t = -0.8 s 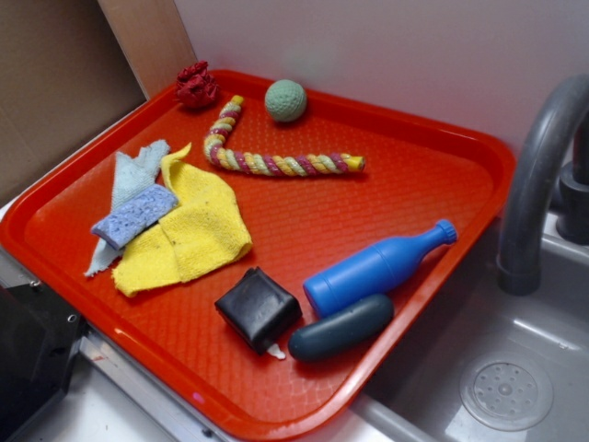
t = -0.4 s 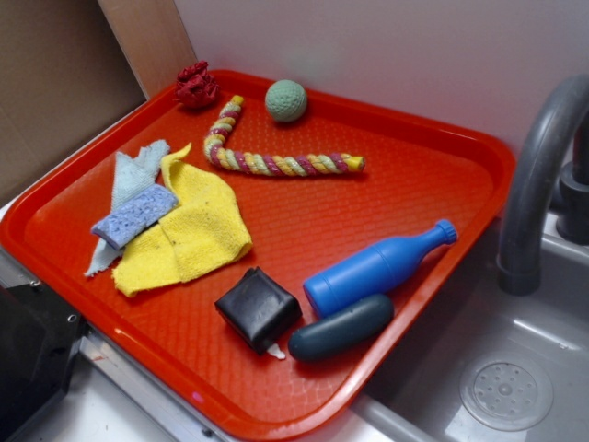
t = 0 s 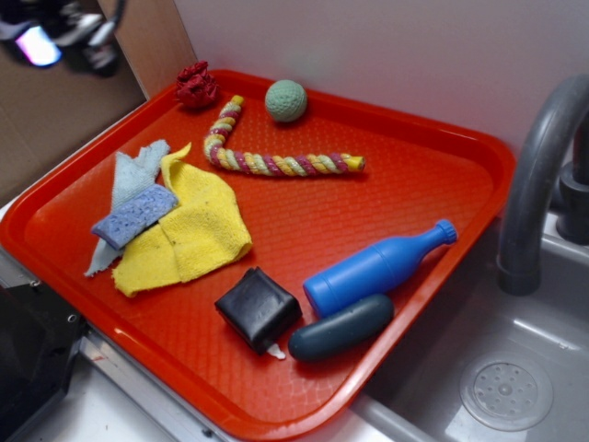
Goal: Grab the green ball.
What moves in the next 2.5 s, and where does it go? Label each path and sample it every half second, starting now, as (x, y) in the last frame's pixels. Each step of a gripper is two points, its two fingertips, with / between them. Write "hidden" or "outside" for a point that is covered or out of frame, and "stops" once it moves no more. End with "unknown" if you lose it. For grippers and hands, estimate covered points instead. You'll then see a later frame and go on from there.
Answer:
robot's right gripper: (72, 57)/(120, 66) (229, 68)/(271, 84) (231, 68)/(273, 84) (272, 100)/(308, 123) (290, 106)/(313, 120) (217, 54)/(239, 59)

